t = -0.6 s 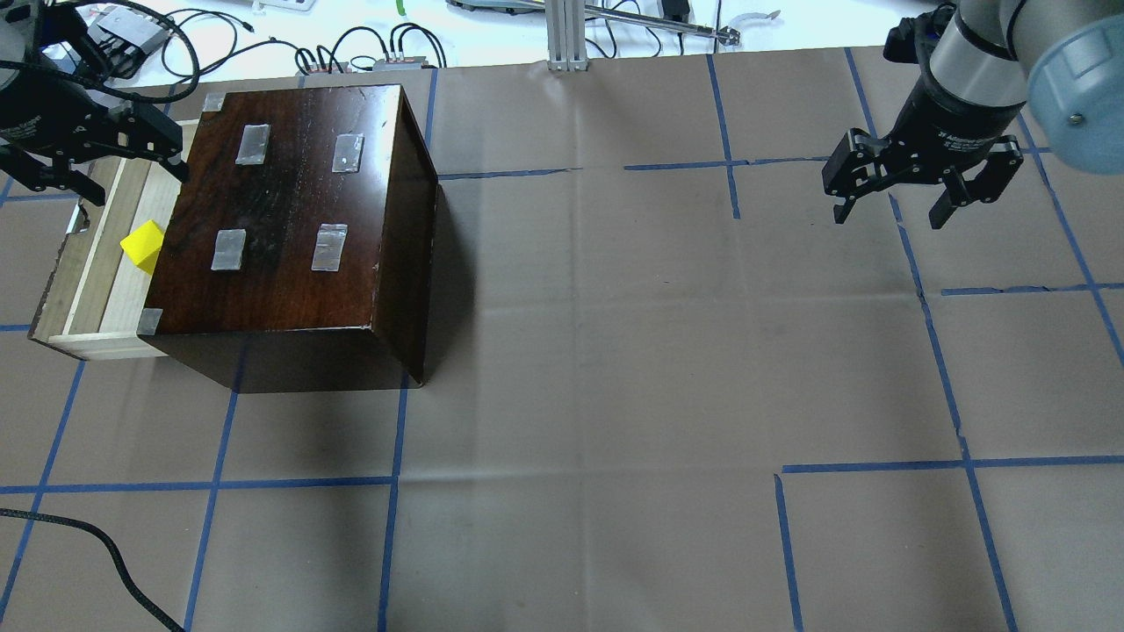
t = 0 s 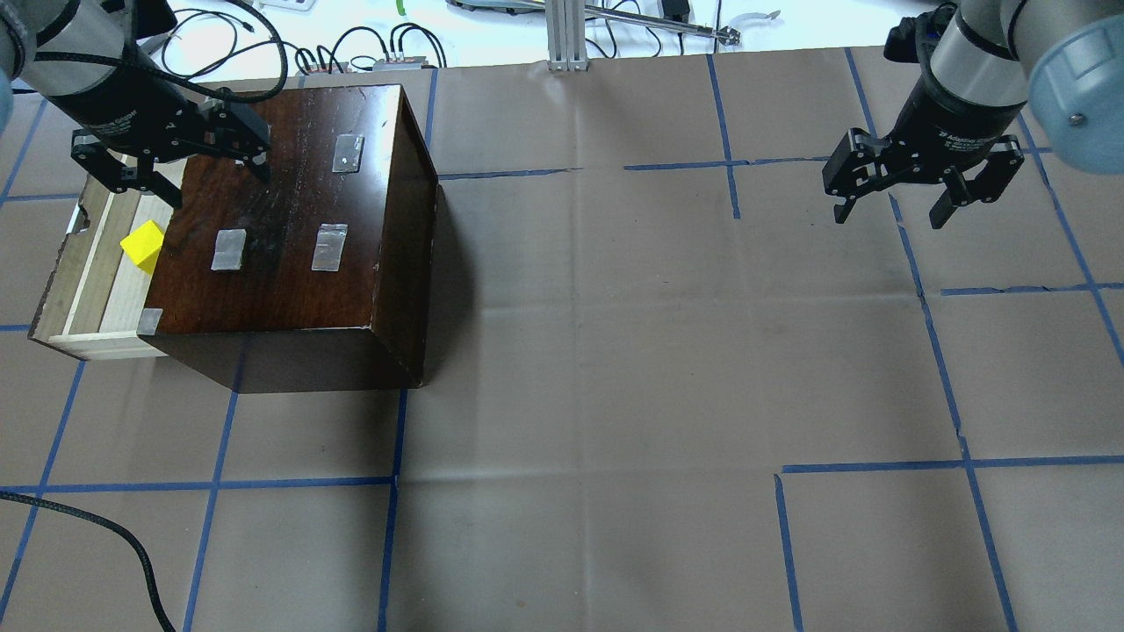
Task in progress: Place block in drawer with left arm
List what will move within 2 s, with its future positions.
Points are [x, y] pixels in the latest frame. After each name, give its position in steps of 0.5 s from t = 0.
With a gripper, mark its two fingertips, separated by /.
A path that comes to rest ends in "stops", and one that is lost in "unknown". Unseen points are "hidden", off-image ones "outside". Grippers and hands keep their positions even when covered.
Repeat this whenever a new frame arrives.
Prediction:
robot's left gripper: [183, 199]/[265, 174] [195, 205]/[278, 180] [228, 222]/[316, 200] [262, 235]/[354, 227] [267, 244]/[357, 240]

